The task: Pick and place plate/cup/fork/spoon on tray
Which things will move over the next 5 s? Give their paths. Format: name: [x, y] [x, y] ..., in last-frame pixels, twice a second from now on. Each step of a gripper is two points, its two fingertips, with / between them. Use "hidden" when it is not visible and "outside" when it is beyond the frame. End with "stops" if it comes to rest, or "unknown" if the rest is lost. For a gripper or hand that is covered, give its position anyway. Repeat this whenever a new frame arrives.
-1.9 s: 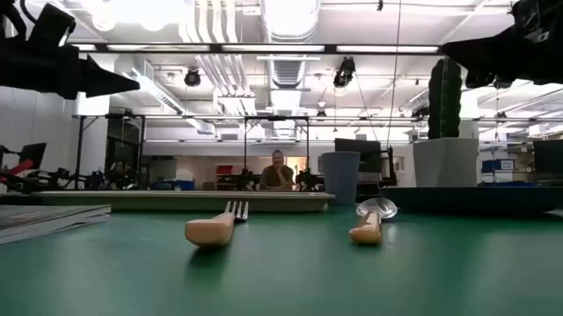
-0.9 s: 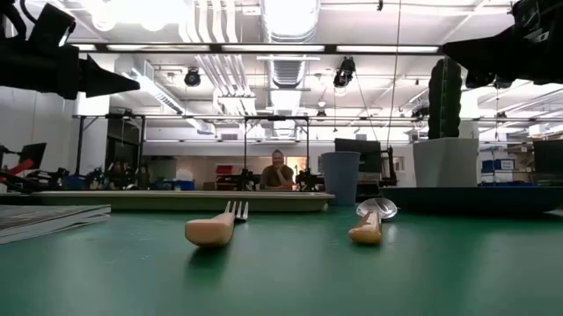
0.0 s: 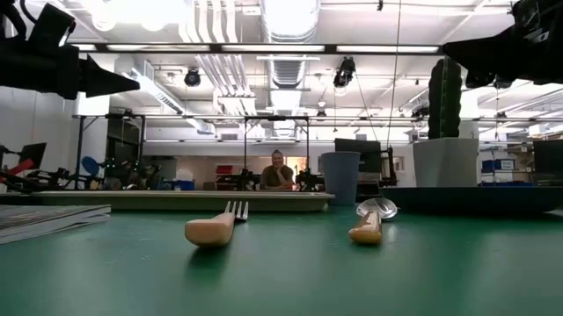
robot's left gripper: [137, 89]/[137, 89] [137, 89]/[137, 89] [137, 89]/[137, 89] [137, 89]/[137, 89] [137, 89]/[137, 89] [136, 50]/[136, 48] outside outside outside [310, 3]/[311, 2] [350, 73]/[351, 72]
robot's right gripper: [445, 65]/[445, 65] [445, 65]/[445, 65] [445, 65]/[445, 65] [445, 65]/[445, 65] [445, 53]/[445, 53] [452, 29]/[452, 29] [457, 7]/[457, 7] stops

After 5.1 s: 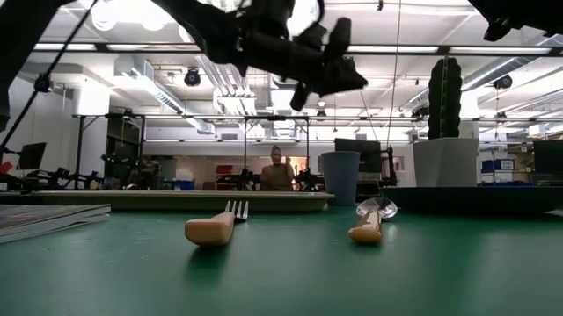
blue cup: [340, 178] [340, 178] [340, 178] [340, 178] [341, 173] [289, 134] [240, 143] [195, 167] [179, 174] [176, 176] [175, 176]
robot's left gripper: [359, 83]/[360, 82] [343, 115]/[344, 115] [336, 123]/[344, 121] [337, 153]/[345, 153] [341, 147]/[341, 147] [299, 96]/[299, 96] [213, 125]/[213, 125] [202, 142]/[202, 142] [191, 150]/[191, 150] [188, 151]/[191, 153] [197, 129]/[201, 132]
robot's right gripper: [458, 5]/[458, 5] [458, 6]/[458, 6] [456, 8]/[456, 9] [456, 9]/[456, 9] [456, 8]/[456, 8] [456, 10]/[456, 10] [455, 11]/[455, 11] [456, 8]/[456, 8] [456, 10]/[456, 10] [456, 10]/[456, 10] [451, 20]/[451, 20]

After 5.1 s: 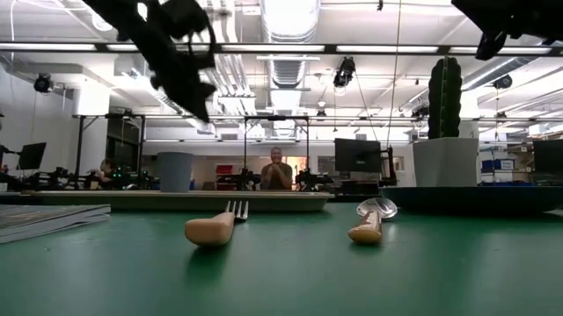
dark blue plate: [474, 200] [474, 200] [474, 200] [474, 200] [474, 200] [465, 200] [443, 195] [413, 171] [350, 137] [273, 142] [236, 172]
robot's left gripper: [201, 116]/[205, 118] [220, 50]/[224, 47] [210, 39]/[214, 35] stops
robot's right gripper: [452, 17]/[452, 17] [412, 53]/[412, 53] [423, 135]/[423, 135] [398, 171]/[398, 171] [393, 182]/[397, 184] [386, 210]/[393, 210] [379, 200]/[379, 200] [375, 163]/[375, 163] [324, 113]/[324, 113] [246, 105]/[246, 105] [219, 162]/[219, 162]

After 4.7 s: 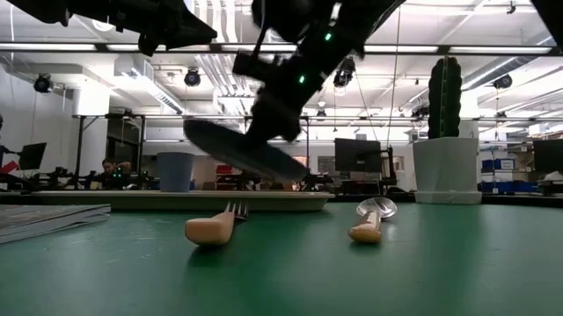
dark blue plate: [245, 151] [230, 186] [230, 188] stops
fork with wooden handle: [217, 226] [217, 226] [217, 226] [217, 226] [217, 226] [217, 226] [217, 226] [217, 226] [217, 226] [217, 226] [207, 208]
robot's left gripper: [210, 38]/[214, 34] [208, 35]/[212, 31] [209, 35]/[212, 31] [217, 18]/[217, 7] [222, 45]/[225, 31] [285, 24]/[291, 6] [211, 107]/[219, 101] [233, 146]/[234, 146] [222, 169]/[240, 161] [198, 195]/[231, 183] [200, 226]/[231, 218]
robot's right gripper: [234, 130]/[234, 130] [216, 171]/[216, 171] [216, 170]/[216, 170] [219, 153]/[221, 149] [300, 28]/[295, 36] outside outside outside outside stops

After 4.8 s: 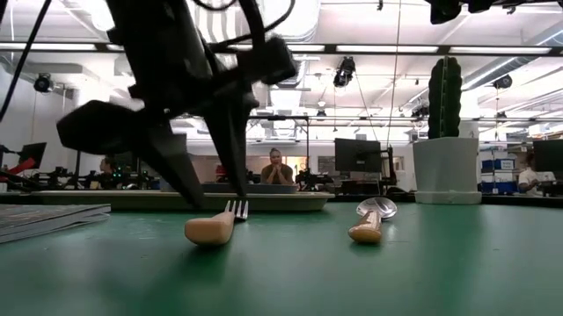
fork with wooden handle: [217, 226] [191, 183] [164, 139] [134, 97] [111, 110] [103, 118] [108, 122] [116, 127] [108, 160] [113, 189] [110, 198]
robot's left gripper: [203, 203]/[234, 192] [201, 233]/[212, 230] [206, 160]/[210, 159] [181, 84]/[183, 83] [135, 119]/[137, 118] [131, 122]/[133, 121] [136, 123]/[138, 122] [135, 124]/[136, 123] [118, 156]/[120, 156] [122, 189]/[125, 189] [113, 192]/[119, 193]
robot's right gripper: outside outside outside [399, 3]/[397, 4] [375, 36]/[375, 36] [371, 43]/[371, 43] [371, 43]/[372, 43] [373, 41]/[373, 41] stops

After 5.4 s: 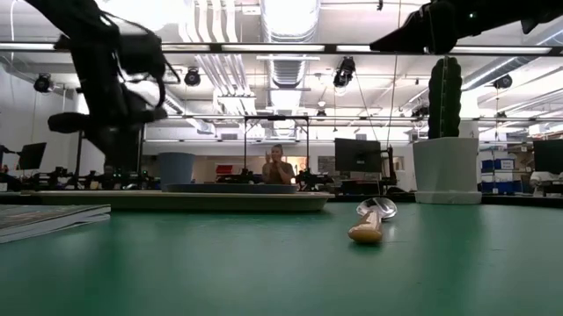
robot's left gripper: [120, 166]/[126, 165] [171, 118]/[176, 114] [237, 74]/[240, 68] [250, 91]/[254, 84] [241, 66]/[243, 59] [241, 70]/[243, 63] [242, 68]/[244, 62] [241, 68]/[243, 64] [239, 51]/[239, 48] [234, 40]/[235, 37] [234, 41]/[235, 38]
robot's right gripper: [375, 43]/[375, 43] [376, 43]/[376, 43] [375, 35]/[375, 35] [375, 38]/[375, 38] [376, 43]/[376, 43] [376, 46]/[376, 46] [408, 24]/[403, 29] [421, 32]/[417, 40] [409, 75]/[406, 81] [374, 104]/[372, 107] [354, 60]/[354, 62]

